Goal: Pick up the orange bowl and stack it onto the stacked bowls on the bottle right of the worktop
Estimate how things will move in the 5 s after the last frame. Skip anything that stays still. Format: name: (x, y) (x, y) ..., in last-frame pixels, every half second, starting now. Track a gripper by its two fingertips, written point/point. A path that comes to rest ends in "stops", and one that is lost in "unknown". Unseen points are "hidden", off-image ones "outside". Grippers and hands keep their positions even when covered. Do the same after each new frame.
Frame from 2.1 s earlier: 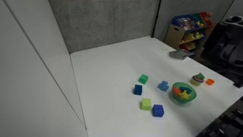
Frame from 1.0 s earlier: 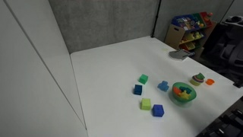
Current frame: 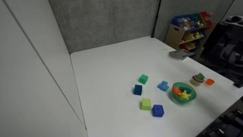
small orange bowl: (210, 82) (210, 82) (210, 82) (210, 82) (210, 82) (210, 82) (211, 82) (211, 82) (213, 82) (215, 81) (212, 76)
gripper: outside/(239, 60) outside/(239, 64) outside/(236, 66) (239, 72)/(224, 72) (233, 76)/(218, 76) (230, 80)/(216, 79) (228, 82)/(214, 81) (225, 83)/(214, 82) (220, 84)/(217, 83) (221, 81)/(219, 81) (220, 74)/(218, 73)

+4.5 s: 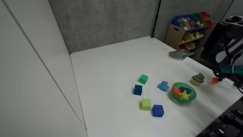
small orange bowl: (215, 81) (212, 76) (209, 71) (206, 71) (203, 72) (202, 74) (202, 75) (202, 75) (201, 75) stops
gripper: (221, 81)/(219, 81) (220, 73)/(218, 73) (214, 70)/(213, 70) (210, 71)/(208, 71) (207, 73)/(206, 73) (207, 75)/(205, 75) (207, 76)/(206, 76) (207, 75)/(205, 75) (206, 76)/(205, 75) (210, 76)/(202, 75) (212, 74)/(199, 71)

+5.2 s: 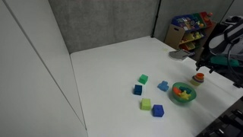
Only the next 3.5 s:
gripper: (210, 73)/(197, 71) (203, 71)/(191, 69) (200, 74)/(189, 72) (203, 77)/(192, 75) (205, 74)/(194, 73) (206, 67)/(194, 68) (214, 58)/(201, 59) (230, 43)/(216, 45)

